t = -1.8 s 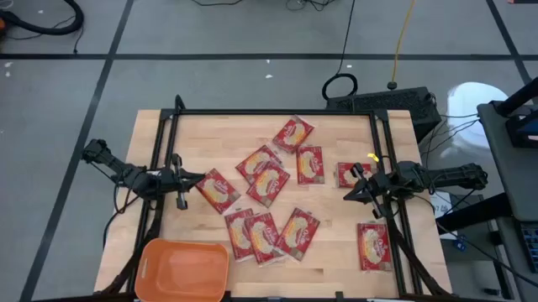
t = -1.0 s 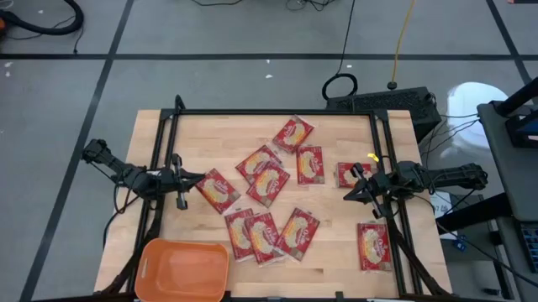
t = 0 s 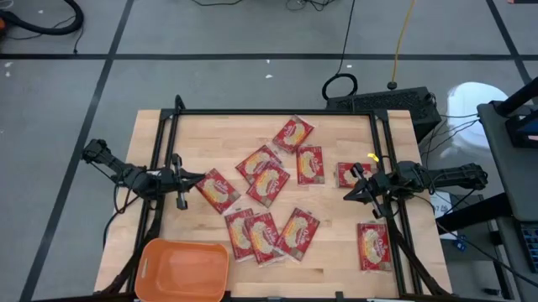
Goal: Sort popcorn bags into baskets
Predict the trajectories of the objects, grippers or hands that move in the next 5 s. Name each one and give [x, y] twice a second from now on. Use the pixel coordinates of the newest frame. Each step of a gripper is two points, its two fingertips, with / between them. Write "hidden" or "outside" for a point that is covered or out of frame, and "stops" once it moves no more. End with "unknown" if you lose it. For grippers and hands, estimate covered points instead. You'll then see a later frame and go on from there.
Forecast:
robot's left gripper: [206, 176]/[206, 178] [206, 176]/[206, 178] [206, 176]/[206, 178] [206, 176]/[206, 178] [206, 176]/[206, 178] [206, 176]/[206, 178] [206, 176]/[206, 178] [206, 176]/[206, 178] [205, 176]/[206, 177] [205, 174]/[205, 175] [194, 161]/[195, 162]
robot's right gripper: [344, 200]/[344, 200] [344, 200]/[344, 200] [344, 200]/[344, 200] [344, 200]/[344, 200] [344, 200]/[344, 200] [344, 200]/[344, 200] [343, 196]/[343, 196] [346, 178]/[346, 178] [339, 169]/[339, 169] [328, 167]/[328, 167] [317, 170]/[317, 170]

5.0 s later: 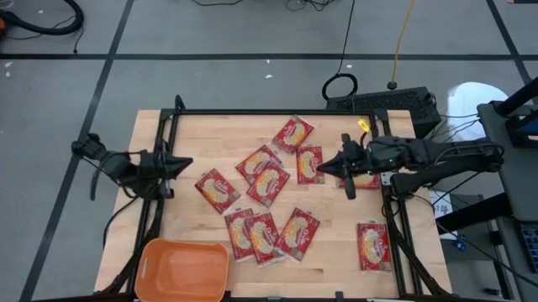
red popcorn bag: [310, 164] [310, 164] [310, 164] [310, 164] [310, 164] [308, 162] [303, 158] [295, 188] [297, 189] [296, 184] [296, 184]
robot's left gripper: [194, 161]/[195, 162] [216, 177]/[216, 179] [240, 177]/[240, 178] [258, 171]/[258, 173] [262, 173]/[262, 174] [264, 171]/[264, 173] [264, 171]/[264, 173] [266, 172]/[266, 174] [283, 192]/[282, 200] [287, 188]/[287, 201] [287, 183]/[287, 188]
robot's right gripper: [317, 170]/[317, 170] [314, 182]/[314, 182] [323, 186]/[325, 183] [325, 187]/[329, 179] [322, 186]/[327, 179] [319, 182]/[322, 179] [313, 173]/[313, 173] [305, 206]/[305, 206] [308, 207]/[308, 207] [304, 196]/[304, 196] [303, 195]/[303, 195]

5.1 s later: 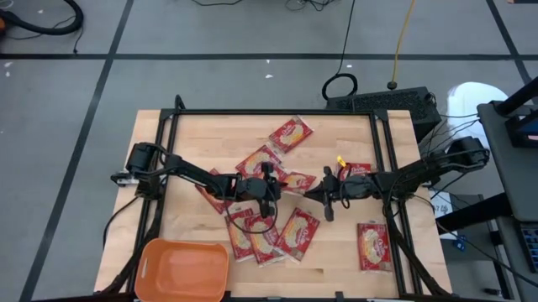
red popcorn bag: [296, 184] [291, 175] [279, 161] [275, 164] [270, 167] [264, 174] [260, 184] [257, 179] [249, 176] stops
robot's left gripper: [287, 184]/[287, 186] [283, 174]/[283, 176] [272, 167]/[272, 167] [262, 167]/[262, 167] [261, 176]/[261, 177] [254, 181]/[254, 181] [246, 189]/[246, 189] [249, 185]/[249, 186] [223, 155]/[228, 171] [238, 157]/[240, 174] [250, 174]/[249, 191]
robot's right gripper: [303, 195]/[303, 195] [301, 186]/[302, 182] [303, 171]/[306, 165] [301, 163]/[302, 160] [287, 162]/[288, 159] [280, 178]/[282, 168] [276, 183]/[278, 171] [276, 185]/[276, 184] [267, 178]/[267, 177] [260, 178]/[260, 177] [259, 179]/[259, 178]

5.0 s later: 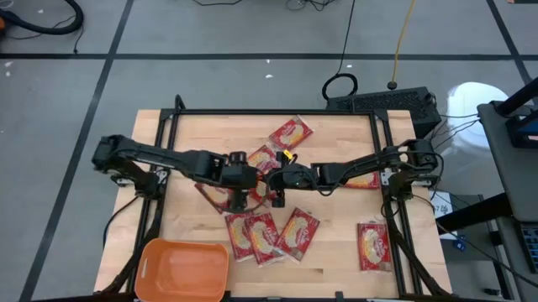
red popcorn bag: [246, 176] [247, 176] [247, 176] [229, 191] [209, 219] [195, 246] [191, 259] [193, 263] [195, 267] stops
robot's left gripper: [250, 174]/[249, 191] [252, 175]/[252, 184] [250, 178]/[250, 180] [228, 187]/[227, 189] [203, 219]/[202, 222] [190, 247]/[189, 251] [183, 260]/[182, 263] [188, 261]/[187, 266] [186, 258]/[184, 272] [184, 253]/[182, 265] [194, 200]/[195, 208]
robot's right gripper: [259, 179]/[259, 178] [261, 178]/[261, 177] [259, 179]/[260, 177] [270, 176]/[272, 167] [279, 184]/[281, 175] [281, 201]/[282, 192] [284, 203]/[286, 193] [284, 201]/[285, 191] [283, 197]/[285, 188] [283, 197]/[285, 188] [282, 192]/[285, 182]

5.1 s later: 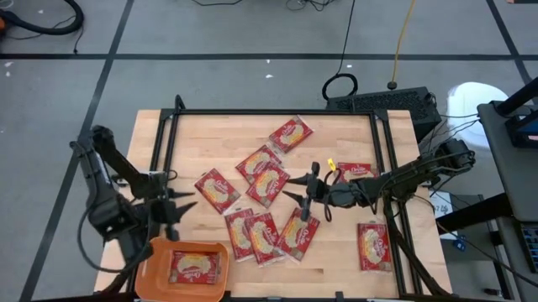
red popcorn bag: [357, 175] [357, 175] [357, 175] [357, 175] [357, 175] [357, 175] [357, 176] [357, 177] [346, 181] [308, 197] [304, 198]
robot's left gripper: [197, 192]/[199, 200] [206, 177]/[209, 184] [223, 190]/[225, 198] [223, 190]/[224, 198] [223, 190]/[224, 198] [223, 189]/[225, 197] [225, 192]/[227, 200] [226, 193]/[227, 200] [226, 191]/[228, 198] [227, 187]/[229, 196] [234, 190]/[237, 205]
robot's right gripper: [282, 190]/[285, 181] [279, 190]/[282, 182] [281, 201]/[285, 193] [327, 196]/[331, 188] [345, 198]/[347, 189] [343, 194]/[345, 184] [341, 188]/[343, 179] [343, 189]/[344, 182] [329, 188]/[329, 188] [285, 197]/[285, 197] [290, 207]/[290, 206]

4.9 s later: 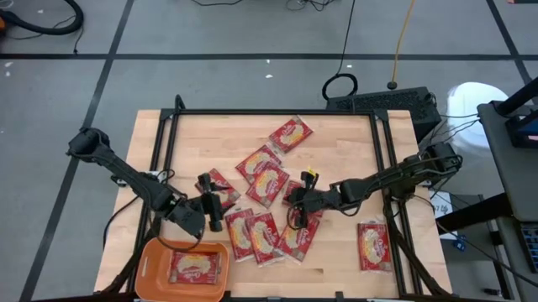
red popcorn bag: [304, 198] [305, 198] [305, 198] [304, 197] [298, 195] [284, 206] [280, 205] [275, 204] [268, 200] [261, 195] [264, 194]
robot's left gripper: [232, 188]/[236, 203] [237, 189]/[239, 202] [238, 188]/[240, 199] [238, 188]/[240, 199] [238, 188]/[241, 199] [247, 194]/[248, 207] [265, 197]/[266, 217] [275, 198]/[276, 210] [272, 203]/[272, 204] [255, 196]/[255, 197] [253, 185]/[253, 186]
robot's right gripper: [284, 200]/[284, 200] [313, 221]/[314, 212] [328, 214]/[326, 204] [319, 209]/[317, 201] [307, 209]/[307, 209] [284, 210]/[284, 210] [279, 201]/[279, 201] [279, 202]/[279, 202] [281, 200]/[282, 197] [290, 202]/[296, 192] [280, 210]/[283, 198]

